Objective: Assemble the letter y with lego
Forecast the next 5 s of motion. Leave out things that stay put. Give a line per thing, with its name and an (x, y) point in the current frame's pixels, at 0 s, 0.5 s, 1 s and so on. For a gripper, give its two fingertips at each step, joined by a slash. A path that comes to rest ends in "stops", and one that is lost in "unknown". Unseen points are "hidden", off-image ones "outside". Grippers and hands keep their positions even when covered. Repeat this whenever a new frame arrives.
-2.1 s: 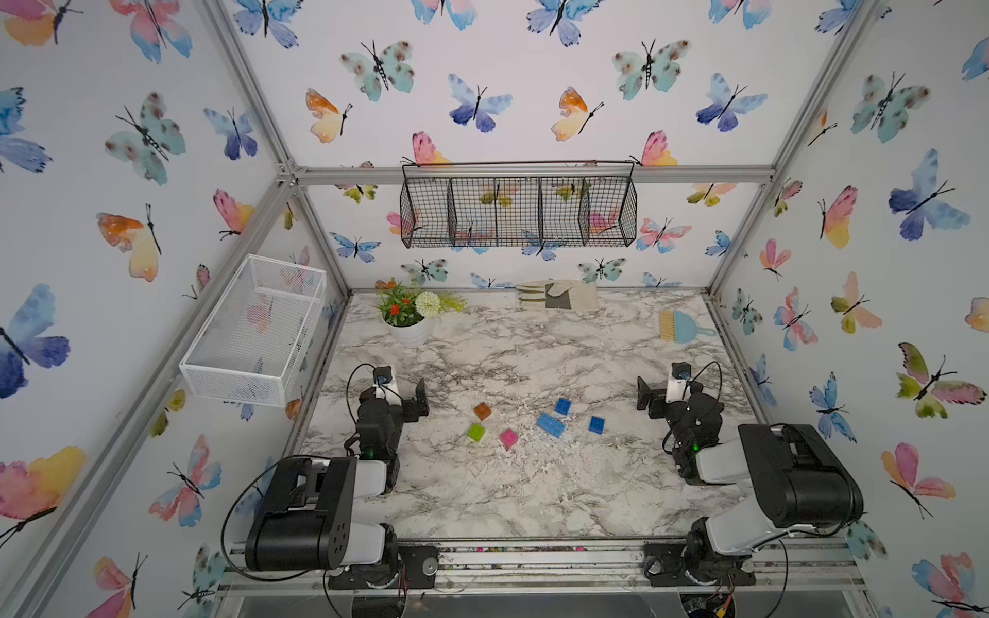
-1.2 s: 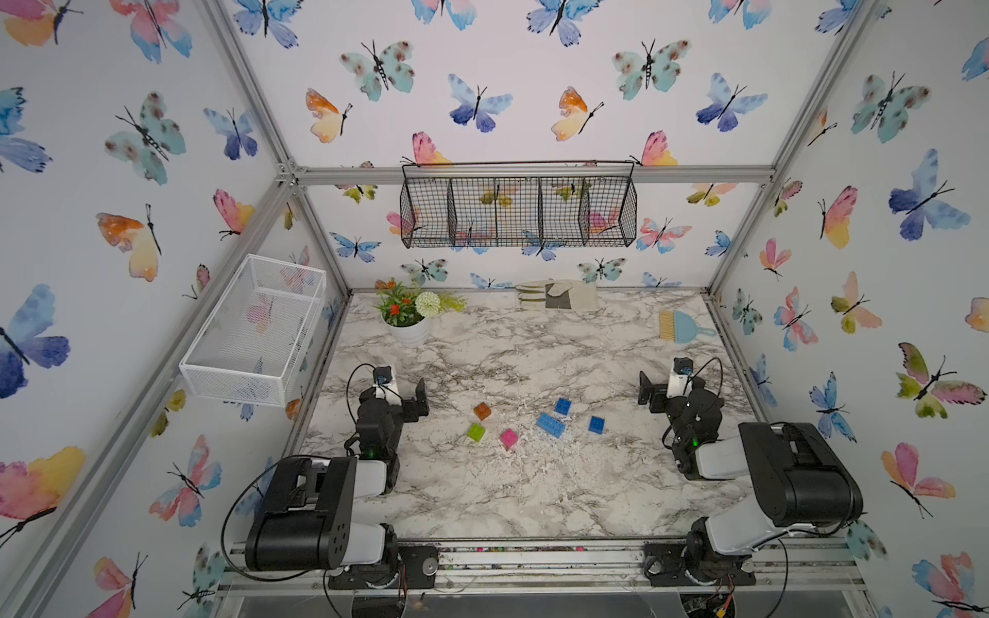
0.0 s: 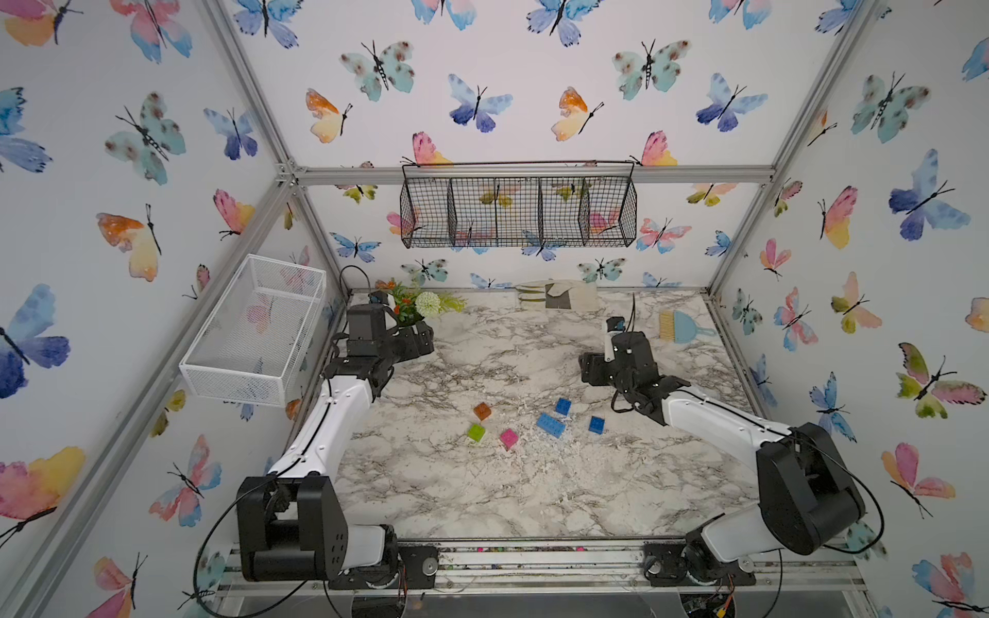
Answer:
left gripper: (428, 328)/(431, 348) (475, 353)/(474, 378) (480, 367)/(478, 391) (468, 360)/(467, 385) stops
right gripper: (583, 357)/(584, 380) (546, 370)/(548, 393) (539, 376)/(541, 397) (554, 384)/(552, 406) (555, 386)/(553, 408) (548, 381)/(546, 404) (540, 378)/(539, 400) (548, 387)/(547, 407) (559, 391)/(556, 411) stops

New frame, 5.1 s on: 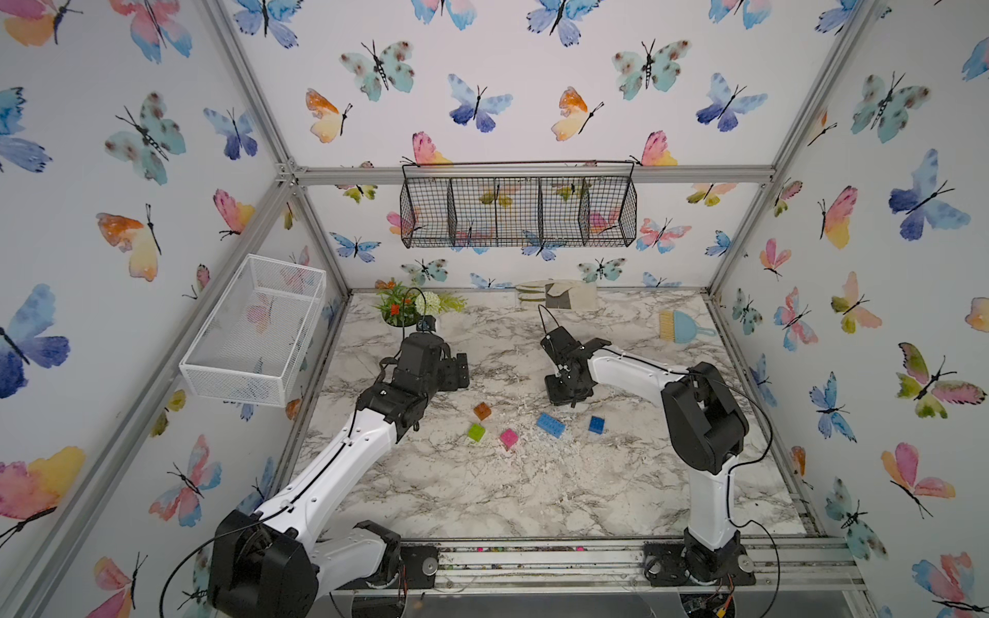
right gripper: (553, 388)/(558, 402) (536, 384)/(545, 396) (529, 400)/(538, 412) stops

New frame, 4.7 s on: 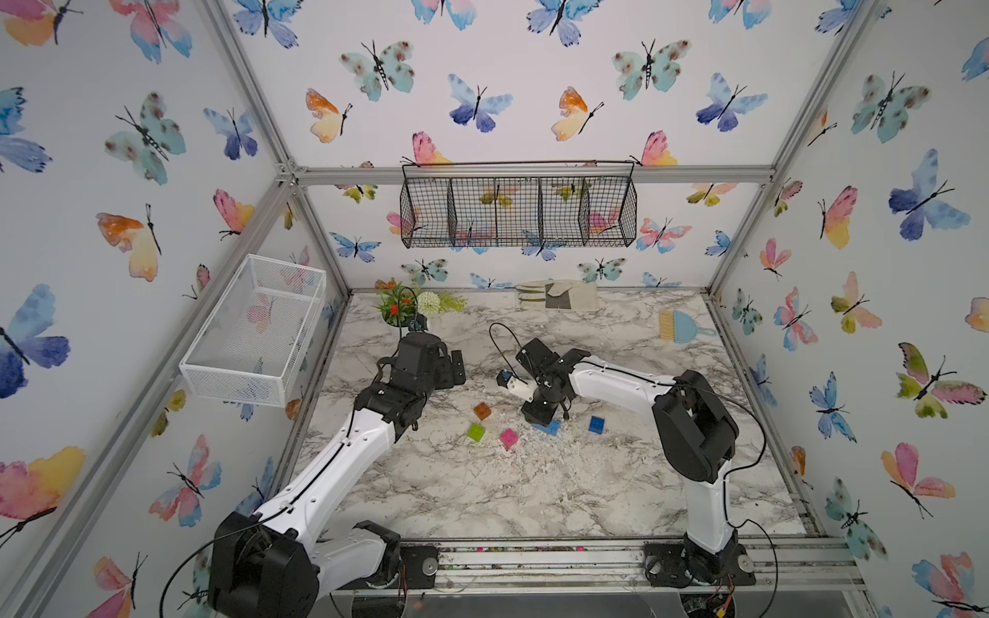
small blue square brick: hidden hidden hidden hidden hidden (542, 391) hidden hidden hidden hidden (538, 411)
right gripper: (530, 408)/(539, 420) (529, 403)/(539, 415) (529, 398)/(539, 409) (535, 391)/(545, 403) (540, 383)/(550, 396) (539, 380)/(552, 397) (540, 384)/(551, 398) (540, 384)/(549, 397) (539, 383)/(549, 396) (544, 382)/(553, 394) (535, 405)/(542, 416)

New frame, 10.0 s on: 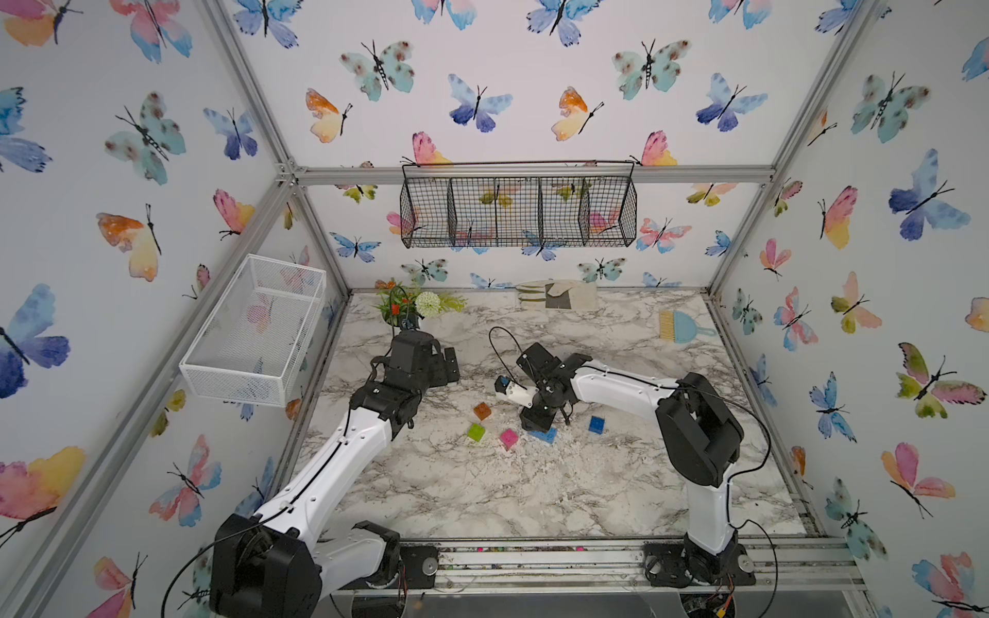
right gripper: (527, 416)/(535, 428) (529, 401)/(538, 414) (526, 396)/(538, 411) (556, 379)/(561, 401) (571, 387)/(572, 411) (586, 402)/(584, 424) (590, 410)/(593, 425) (579, 391)/(586, 405) (559, 401)/(568, 414) (550, 412)/(559, 424) (550, 409)/(559, 422)

